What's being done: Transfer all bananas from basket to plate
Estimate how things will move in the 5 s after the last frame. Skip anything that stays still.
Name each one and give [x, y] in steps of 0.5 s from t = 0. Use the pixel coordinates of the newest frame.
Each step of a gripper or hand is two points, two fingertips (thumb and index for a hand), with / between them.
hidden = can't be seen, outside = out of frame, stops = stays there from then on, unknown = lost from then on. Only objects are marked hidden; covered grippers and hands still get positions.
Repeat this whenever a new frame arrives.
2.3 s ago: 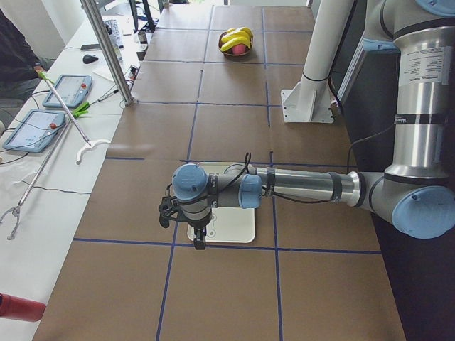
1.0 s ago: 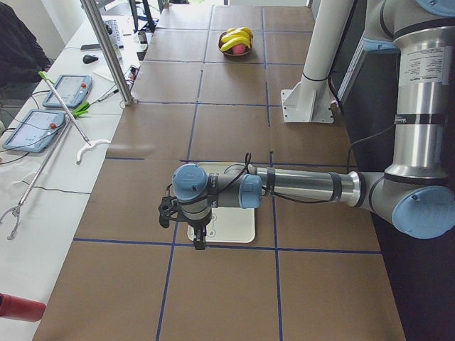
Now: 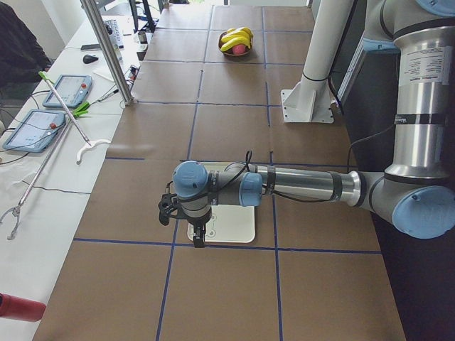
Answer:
yellow banana: [235, 43] [235, 43] [235, 43] [235, 43] [235, 43] [235, 43] [235, 42] [235, 41] [235, 40] [229, 45] [223, 50]
hand on the left: outside outside outside outside outside [69, 44]/[72, 48] [73, 45]/[76, 50] [80, 47]/[82, 52] [86, 48]/[88, 54] [88, 47]/[91, 52] [90, 47]/[94, 50]
hand on the right: outside outside outside outside outside [55, 38]/[60, 38] [65, 39]/[70, 39] [80, 40]/[85, 40] [92, 40]/[98, 41] stops
robot's left gripper: [202, 242]/[204, 216] [202, 240]/[204, 215] [202, 239]/[203, 213] [203, 239]/[205, 213] [203, 239]/[205, 213] [203, 238]/[205, 213] [203, 238]/[205, 212] [203, 238]/[205, 212] [203, 238]/[205, 212] [199, 223]/[201, 199] [196, 180]/[194, 159]
robot's right gripper: outside outside [225, 13]/[225, 7] [234, 26]/[234, 21] [239, 37]/[238, 31] [242, 40]/[241, 34] [242, 40]/[241, 36] [242, 41]/[242, 38] [240, 34]/[239, 32] [231, 30]/[231, 29] [225, 43]/[226, 42]

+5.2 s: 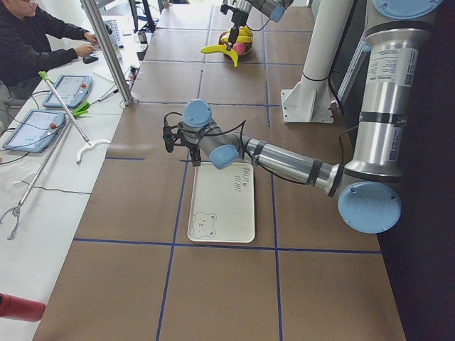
yellow banana: [221, 52] [230, 61] [239, 69] [238, 68] [239, 68] [240, 68] [236, 84] [226, 128] [215, 172] [214, 194] [216, 212]
robot's left gripper: [195, 160]/[192, 139] [203, 111]/[197, 91] [220, 80]/[216, 61] [229, 72]/[227, 54] [233, 73]/[230, 58] [231, 72]/[230, 65] [229, 72]/[228, 66] [215, 98]/[213, 92] [206, 167]/[204, 161] [208, 211]/[206, 204] [210, 217]/[207, 210]
robot's right gripper: [229, 51]/[230, 51] [243, 63]/[244, 65] [246, 68]/[246, 69] [247, 69]/[247, 70] [247, 69]/[247, 70] [249, 69]/[249, 70] [251, 63]/[250, 67] [240, 51]/[242, 53] [230, 45]/[231, 42] [228, 45]/[229, 40] [227, 44]/[227, 40]

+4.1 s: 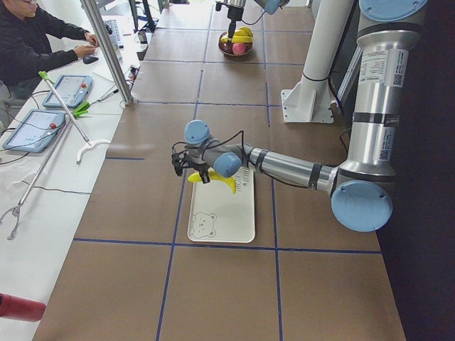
yellow banana: [213, 179] [215, 197] [216, 215] [217, 224] stops
robot's left gripper: [206, 179]/[204, 172] [209, 212]/[206, 206] [210, 218]/[207, 209] [207, 216]/[202, 196] [202, 194]/[197, 174] [205, 180]/[200, 161] [206, 178]/[200, 159] stops
robot's right gripper: [229, 45]/[230, 41] [228, 45]/[228, 40] [227, 44]/[227, 40] [225, 40]/[226, 35] [228, 30]/[226, 23] [234, 30]/[233, 22] [238, 35]/[237, 27] [246, 41]/[244, 33] [247, 43]/[246, 35] stops

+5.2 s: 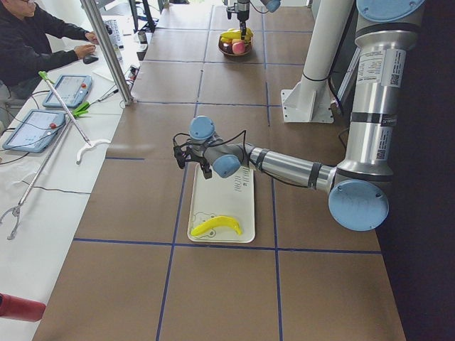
yellow banana: [236, 36] [238, 44] [241, 53] [243, 62] [248, 64] [253, 66] [255, 66] [255, 66] [255, 66] [255, 65] [250, 69]
robot's left gripper: [207, 175]/[201, 157] [205, 170]/[200, 152] [202, 142]/[197, 123] [208, 103]/[203, 84] [224, 81]/[219, 63] [239, 74]/[236, 55] [242, 72]/[239, 54] [243, 71]/[240, 52] [245, 67]/[243, 57] [246, 67]/[244, 59] [240, 68]/[238, 61]
robot's right gripper: [244, 39]/[243, 35] [240, 36]/[239, 33] [230, 43]/[231, 44] [249, 60]/[248, 64] [262, 68]/[260, 72] [263, 67]/[261, 72] [264, 67]/[262, 71] [264, 66]/[262, 71] [263, 66]/[262, 70] [264, 63]/[262, 70] [265, 59]/[261, 69]

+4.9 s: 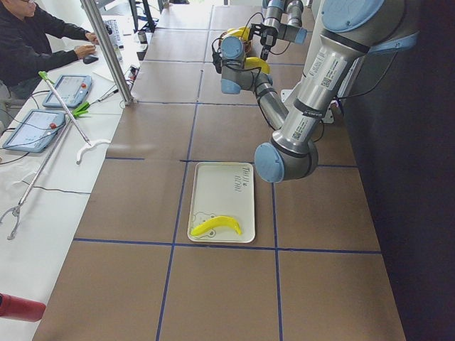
yellow banana: [253, 65] [232, 92] [212, 120] [215, 151] [219, 181] [221, 205] stops
robot's left gripper: [242, 68]/[240, 60] [220, 77]/[218, 70] [201, 122]/[198, 114] [208, 179]/[206, 172] [211, 202]/[209, 195] [213, 209]/[209, 194] [214, 190]/[210, 171] [214, 161]/[209, 142] [217, 150]/[212, 133] stops
robot's right gripper: [265, 59]/[261, 69] [259, 61]/[256, 69] [237, 60]/[237, 61] [223, 48]/[223, 44] [220, 43]/[221, 38] [219, 40]/[220, 35] [222, 37]/[223, 31] [231, 25]/[231, 19] [244, 16]/[243, 12] [245, 19]/[244, 16] [245, 25]/[244, 22]

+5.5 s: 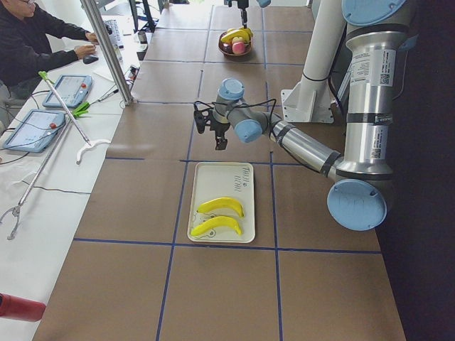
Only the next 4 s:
yellow banana: [236, 35] [236, 35] [237, 34] [235, 33] [222, 29] [209, 26] [205, 29] [214, 44] [223, 59]
robot's left gripper: [218, 149]/[212, 131] [218, 149]/[213, 131] [218, 149]/[212, 131] [217, 150]/[212, 132] [217, 149]/[212, 131] [215, 142]/[210, 124] [216, 113]/[209, 96] [224, 82]/[215, 66] [224, 76]/[214, 61]
robot's right gripper: [247, 27]/[245, 24] [247, 28]/[246, 25] [247, 29]/[246, 28] [245, 27]/[244, 26] [238, 15]/[237, 14] [221, 7]/[221, 6] [212, 30]/[213, 31] [224, 56]/[224, 56] [234, 65]/[233, 66]

